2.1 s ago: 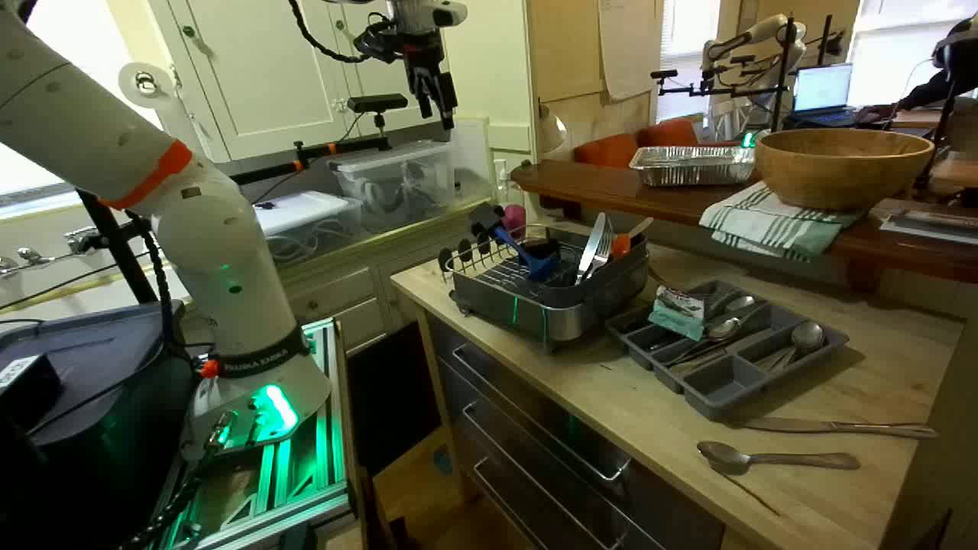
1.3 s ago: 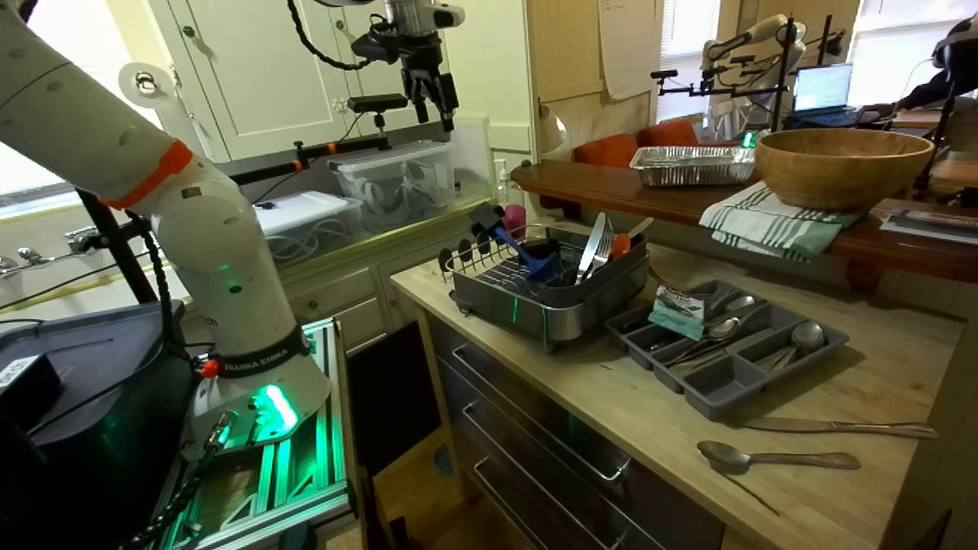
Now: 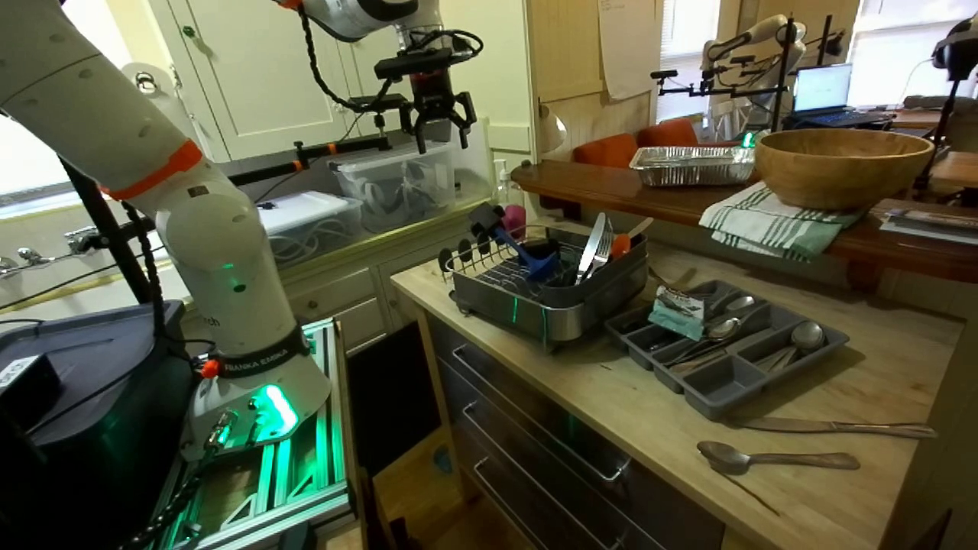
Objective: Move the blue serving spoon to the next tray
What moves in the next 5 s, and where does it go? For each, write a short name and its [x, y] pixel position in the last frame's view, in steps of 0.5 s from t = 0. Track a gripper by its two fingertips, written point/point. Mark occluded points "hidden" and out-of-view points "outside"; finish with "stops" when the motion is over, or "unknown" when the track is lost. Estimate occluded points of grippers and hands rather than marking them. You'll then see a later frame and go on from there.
gripper: [465, 149]/[426, 154] [477, 158]/[439, 169] [484, 158]/[447, 170] [490, 168]/[459, 186] [486, 177]/[460, 198] [480, 194]/[453, 213] [483, 193]/[456, 212] [487, 191]/[459, 209] [480, 204]/[452, 218] [485, 211]/[457, 225] [488, 207]/[459, 221]

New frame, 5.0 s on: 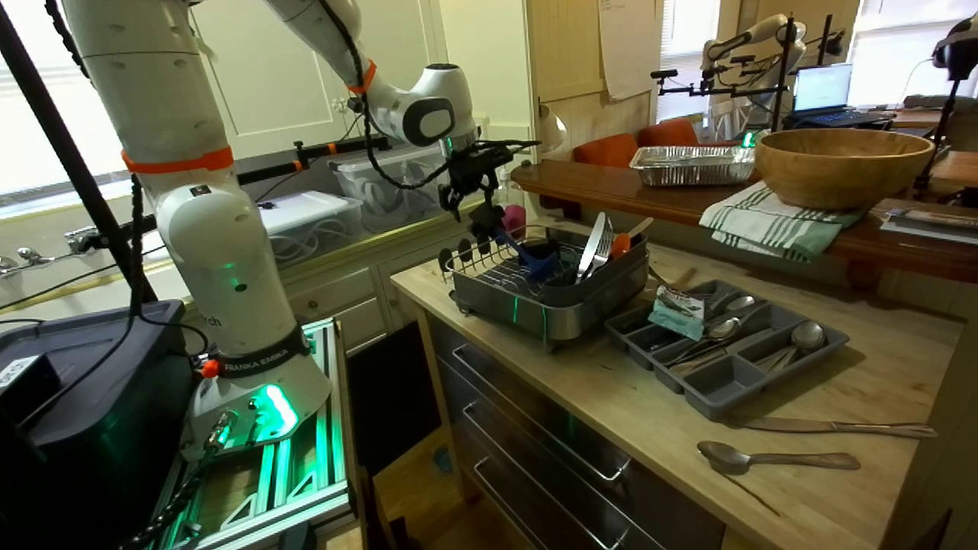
gripper: [488, 207]/[459, 221] [488, 206]/[460, 220] [496, 205]/[467, 219] [498, 205]/[474, 218] [489, 205]/[476, 212] [476, 205]/[475, 205] [478, 203]/[462, 212] [485, 199]/[455, 215] [487, 201]/[458, 217] [493, 195]/[465, 212] [495, 200]/[467, 216]

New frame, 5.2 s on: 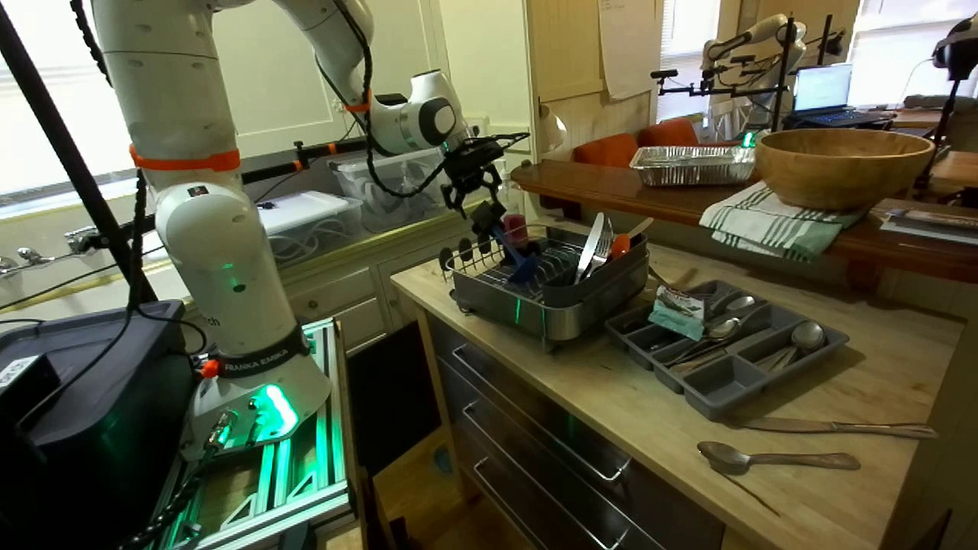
blue serving spoon: [504, 244] [505, 243] [505, 242] [505, 240] [497, 215] [490, 200] [486, 197] [490, 204] [506, 192] [517, 178] [522, 171]
gripper: [494, 203]/[466, 218] [501, 210]/[472, 224] [502, 214]/[481, 224] [498, 214]/[479, 223] [480, 201]/[461, 210] [466, 184]/[449, 196] [462, 182]/[443, 197] [472, 183]/[451, 197] [512, 146]/[486, 165] [522, 127]/[494, 147] [533, 129]/[505, 142]

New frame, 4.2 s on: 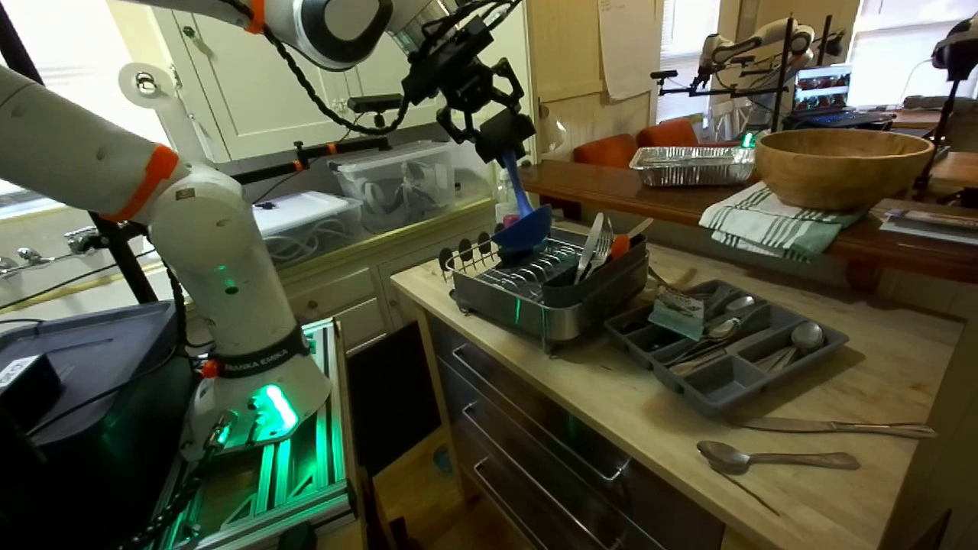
blue serving spoon: [513, 182] [519, 175] [524, 168] [537, 160] [556, 158] [608, 146] [649, 137] [660, 160] [670, 207] [679, 238] [670, 247]
gripper: [521, 128]/[494, 148] [521, 132]/[493, 150] [552, 117]/[523, 129] [589, 102]/[557, 111] [607, 101]/[576, 108] [701, 87]/[660, 90] [745, 78]/[702, 78] [734, 129]/[695, 118] [755, 210]/[721, 188] [761, 225]/[731, 200] [759, 235]/[732, 209]

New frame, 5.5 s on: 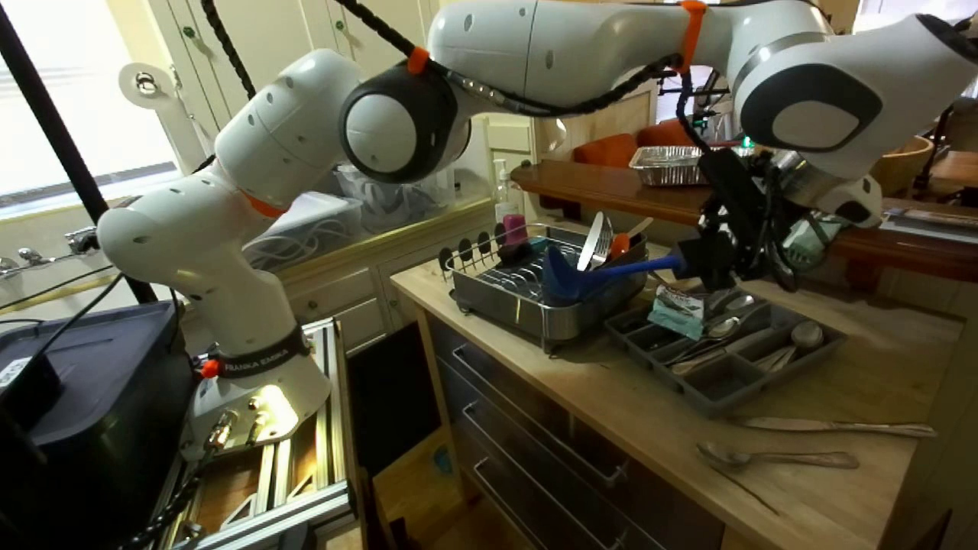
blue serving spoon: [646, 266] [650, 273] [668, 271] [684, 275] [692, 276] [698, 281] [743, 304] [767, 330] [740, 335] [724, 334] [713, 337]
gripper: [719, 280]/[701, 250] [735, 303]/[716, 274] [755, 286]/[736, 258] [771, 282]/[745, 263] [781, 263]/[748, 259] [784, 270]/[749, 268] [820, 275]/[782, 276] [828, 290]/[789, 293] [795, 307]/[757, 308] [781, 308]/[744, 308] [773, 303]/[729, 302]

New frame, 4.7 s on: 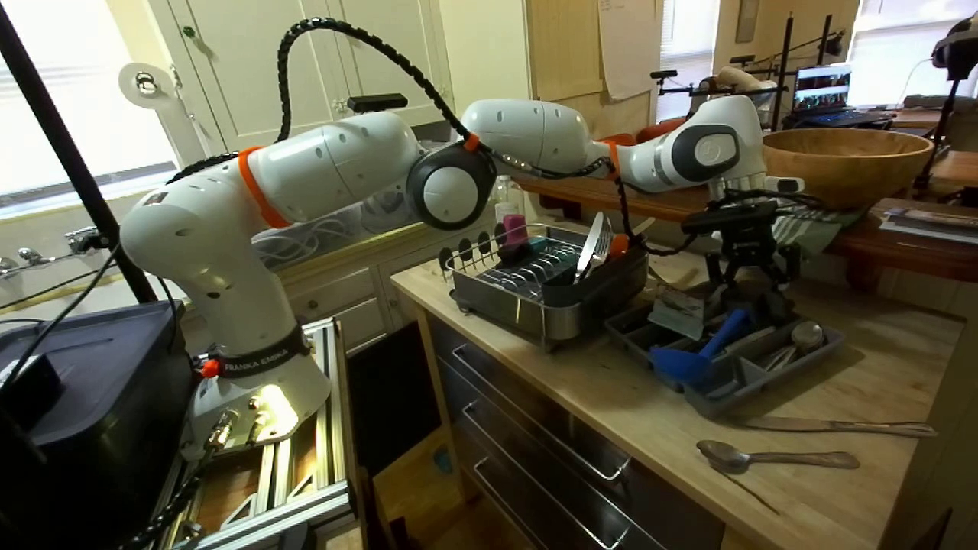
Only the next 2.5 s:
gripper: [778, 305]/[742, 305] [773, 298]/[719, 297] [760, 277]/[710, 275] [739, 247]/[700, 246] [695, 216]/[675, 217] [706, 189]/[682, 198]

